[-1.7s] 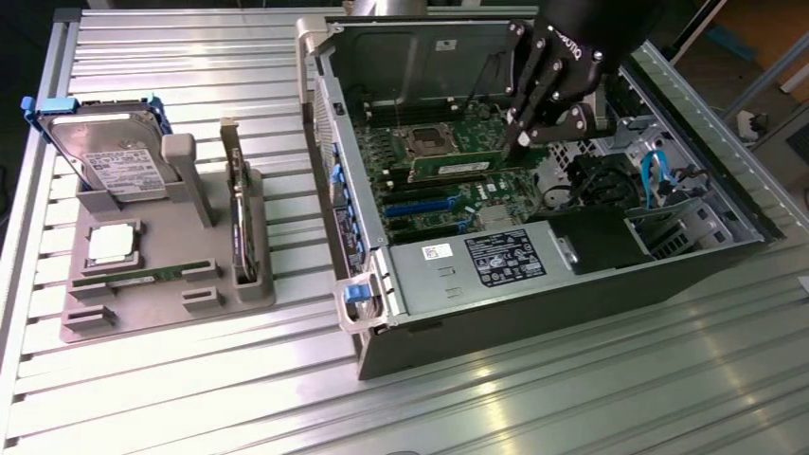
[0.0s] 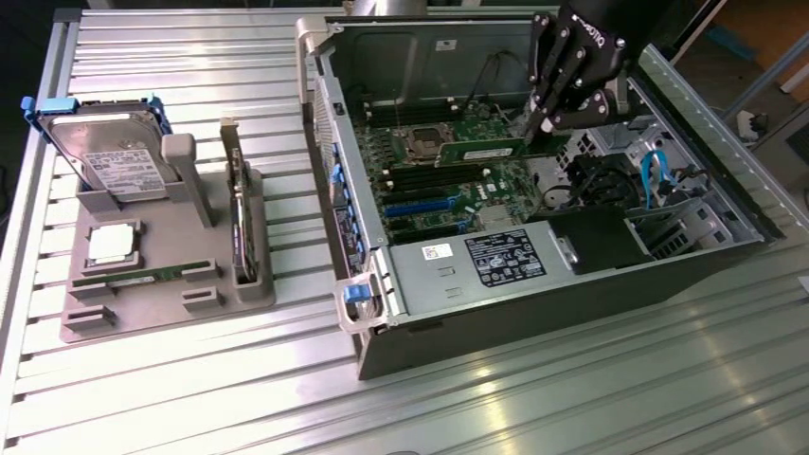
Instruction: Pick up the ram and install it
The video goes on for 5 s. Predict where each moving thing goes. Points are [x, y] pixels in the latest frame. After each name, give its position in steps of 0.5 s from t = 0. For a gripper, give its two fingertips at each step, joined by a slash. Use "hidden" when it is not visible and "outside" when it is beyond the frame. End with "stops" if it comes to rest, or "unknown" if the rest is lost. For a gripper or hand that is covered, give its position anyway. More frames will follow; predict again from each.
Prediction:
green RAM stick: [501, 148] [498, 140] [494, 132] [489, 124] [487, 119] [484, 115] [482, 110] [480, 106] [479, 104] stops
gripper: [530, 133]/[531, 135] [525, 126]/[526, 127] [521, 119]/[521, 120] [516, 110]/[517, 112] [511, 103]/[512, 104] [507, 96]/[508, 97] [505, 92]/[505, 93] [505, 92]/[505, 93] [505, 92]/[505, 93] [503, 90]/[504, 91] [501, 86]/[502, 88]

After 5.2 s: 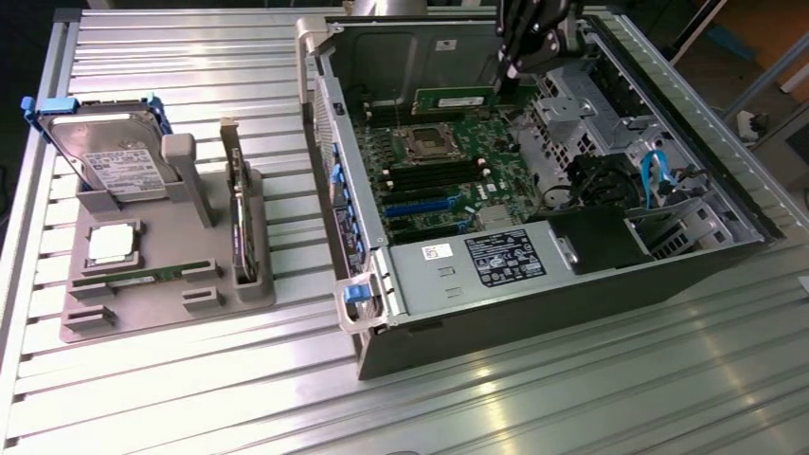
green RAM stick: [474, 99] [473, 96] [472, 93] [471, 90] [470, 88] [470, 88] [470, 88] [469, 87] [466, 83] stops
gripper: [500, 85]/[501, 86] [499, 83]/[499, 84] [497, 80]/[497, 81] [495, 78]/[496, 79] [493, 76]/[494, 77] [493, 76]/[494, 77] [493, 76]/[494, 77] [493, 75]/[494, 76] [490, 70]/[490, 71] stops

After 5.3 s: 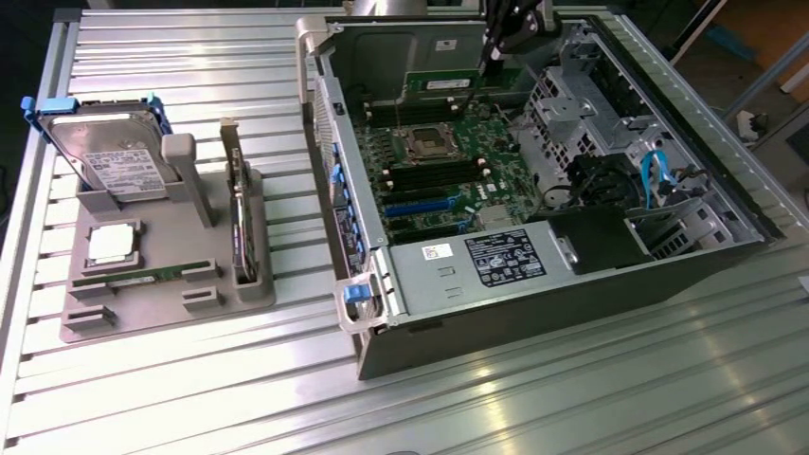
green RAM stick: [463, 81] [463, 84] [464, 87] [465, 90] [464, 94] [462, 99] [461, 104] [459, 110] [458, 116] [456, 121] [454, 125]
gripper: [485, 68]/[486, 69] [484, 71]/[485, 72] [483, 75]/[484, 77] [487, 78]/[488, 79] [487, 82]/[488, 83] [485, 88]/[486, 89] [483, 93]/[483, 94] [481, 99]/[481, 100] [479, 105]/[479, 106] [477, 110]/[477, 111] [475, 114]/[476, 115]

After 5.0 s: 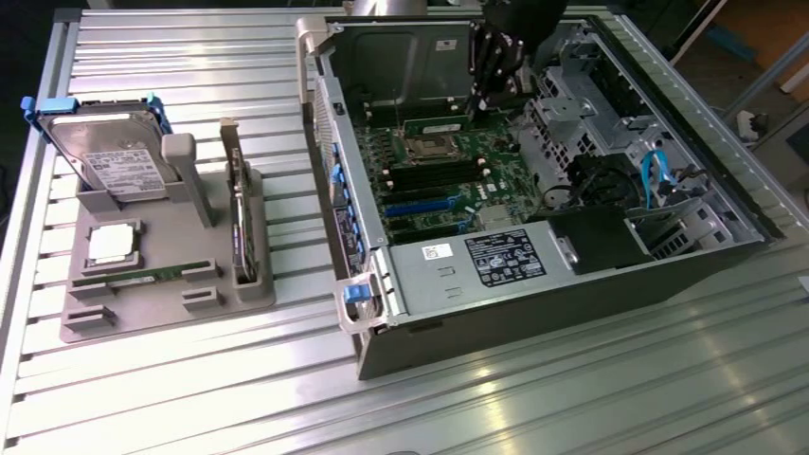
green RAM stick: [454, 125] [452, 129] [451, 133] [450, 137] [448, 140] [447, 144] [446, 147] [445, 150] [444, 153] stops
gripper: [475, 114]/[476, 115] [474, 118]/[474, 119] [472, 123]/[473, 124] [471, 126]/[471, 127] [469, 130]/[470, 131] [468, 134]/[468, 135] [467, 137]/[467, 138] [466, 140]/[466, 141] [464, 143]/[465, 144] stops

